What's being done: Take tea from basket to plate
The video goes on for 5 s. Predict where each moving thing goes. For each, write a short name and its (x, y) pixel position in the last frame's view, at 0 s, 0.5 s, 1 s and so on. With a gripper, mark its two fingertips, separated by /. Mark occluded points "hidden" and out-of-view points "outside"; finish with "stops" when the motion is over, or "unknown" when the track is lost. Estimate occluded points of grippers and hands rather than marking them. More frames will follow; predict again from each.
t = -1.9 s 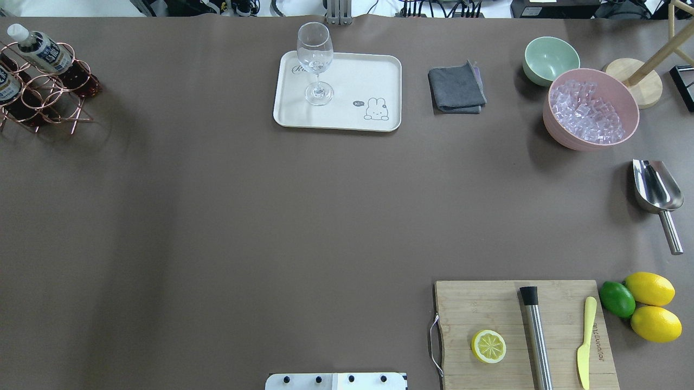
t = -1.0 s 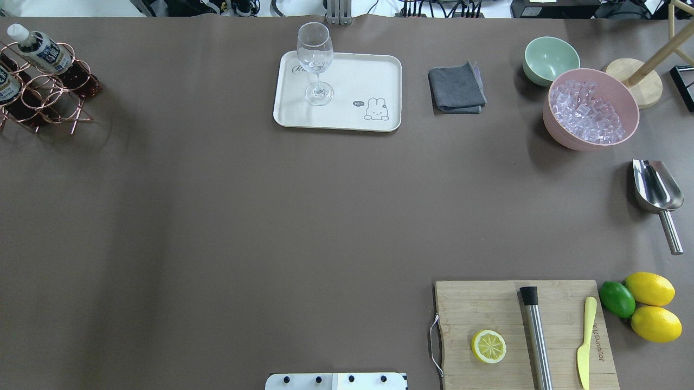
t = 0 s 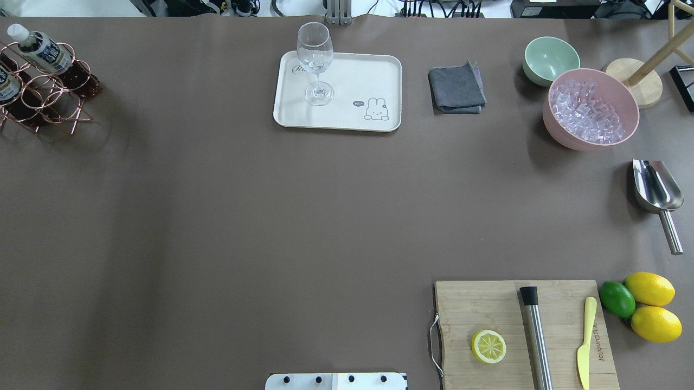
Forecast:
copper wire basket: (33, 87) (33, 87) (33, 87) (33, 87) (33, 87) (33, 87) (33, 87) (33, 87) (30, 86) (37, 93) (104, 137)
tea bottle with white cap: (56, 61) (56, 61) (56, 61) (56, 61) (56, 61) (56, 61) (56, 61) (56, 61) (54, 58) (63, 59) (143, 102)
tea bottle with white cap: (9, 91) (9, 91) (9, 91) (9, 91) (9, 91) (9, 91) (9, 91) (9, 91) (7, 91) (16, 100) (89, 147)
robot's right gripper: outside outside outside (619, 143)/(640, 125) (524, 130)/(542, 104) (468, 144)/(485, 112) (456, 152)/(469, 115) (446, 167)/(455, 122) (444, 171)/(452, 125) (435, 176)/(443, 130) (434, 176)/(443, 131)

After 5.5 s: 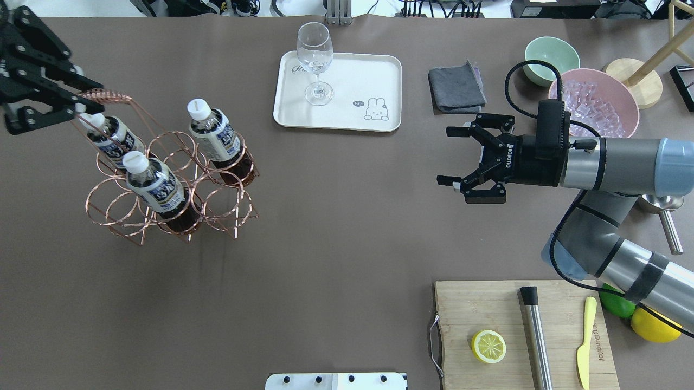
copper wire basket: (171, 182) (245, 200) (260, 192) (285, 200) (287, 200) (296, 195) (305, 191) (295, 197) stops
tea bottle with white cap: (222, 144) (289, 162) (304, 158) (328, 168) (331, 166) (340, 162) (347, 157) (339, 163) stops
tea bottle with white cap: (163, 194) (238, 214) (258, 206) (283, 215) (285, 212) (293, 207) (301, 204) (293, 209) stops
tea bottle with white cap: (121, 148) (193, 176) (214, 170) (239, 178) (239, 175) (248, 170) (256, 167) (247, 172) stops
robot's left gripper: (102, 113)/(101, 97) (190, 138)/(188, 123) (244, 145)/(242, 131) (274, 146)/(273, 132) (280, 141)/(278, 127) (281, 140)/(280, 126) (282, 141)/(281, 127) (281, 142)/(280, 128) (276, 143)/(275, 129) stops
robot's right gripper: (437, 178)/(445, 133) (438, 178)/(446, 133) (440, 174)/(448, 129) (440, 174)/(448, 129) (436, 175)/(445, 130) (410, 175)/(420, 131) (375, 162)/(387, 120) (351, 152)/(365, 109) (332, 149)/(348, 107) (327, 150)/(341, 110) (317, 149)/(327, 123)

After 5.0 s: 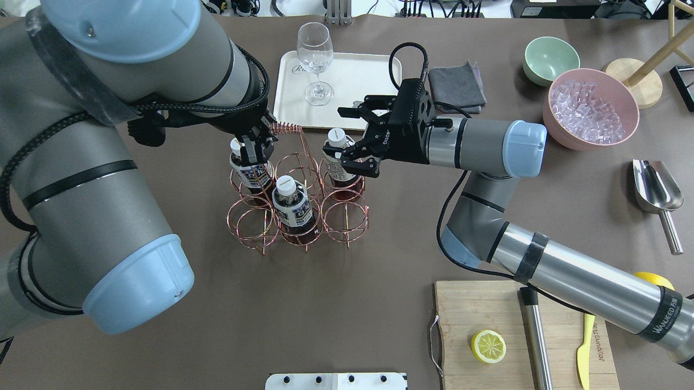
copper wire basket: (298, 196) (298, 196) (300, 193) (300, 193) (300, 190) (301, 184) (270, 176) (230, 168) (188, 149) (147, 105) (111, 74)
tea bottle with white cap: (343, 165) (343, 165) (342, 159) (340, 142) (356, 76) (402, 22) (402, 23) (387, 40) (375, 56) (373, 63) (372, 69)
tea bottle with white cap: (294, 210) (294, 210) (297, 207) (297, 206) (296, 203) (297, 198) (264, 189) (220, 179) (174, 156) (132, 112) (94, 80)
tea bottle with white cap: (252, 171) (252, 171) (252, 171) (252, 171) (252, 169) (256, 164) (227, 150) (188, 135) (149, 110) (109, 67) (74, 38)
robot's left gripper: (274, 142)/(272, 129) (273, 142)/(271, 128) (272, 139)/(270, 125) (271, 138)/(269, 124) (269, 136)/(267, 122) (263, 140)/(262, 126) (237, 117)/(235, 102) (185, 102)/(185, 87) (129, 74)/(133, 60) (43, 3)/outside outside
robot's right gripper: (317, 149)/(328, 122) (319, 146)/(325, 131) (318, 130)/(324, 115) (318, 89)/(326, 73) (344, 15)/outside outside outside outside (360, 19)/(372, 10) (358, 32)/(370, 23) (357, 40)/(369, 31)

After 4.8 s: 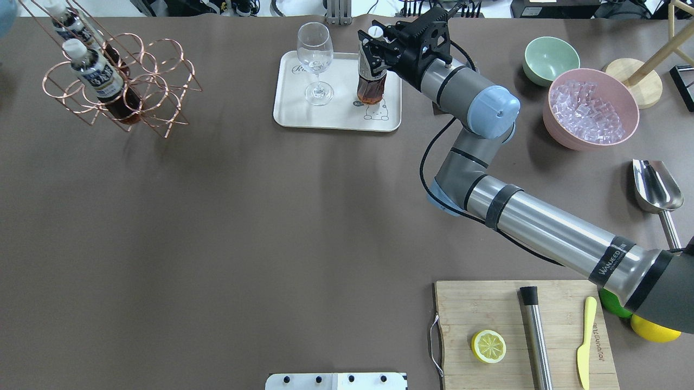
copper wire basket: (121, 78) (93, 68) (65, 58) (43, 58) (42, 75) stops
tea bottle with white cap: (105, 83) (75, 74) (45, 64) (20, 66) (17, 82) stops
tea bottle with white cap: (85, 40) (55, 35) (25, 29) (7, 41) (3, 58) stops
robot's right gripper: (358, 38)/(370, 30) (357, 42)/(369, 34) (357, 46)/(369, 38) (355, 48)/(382, 29) (365, 42)/(397, 17) (408, 28)/(437, 5) (465, 53)/(495, 39) (526, 94)/(558, 98) (615, 146)/(652, 159) outside outside

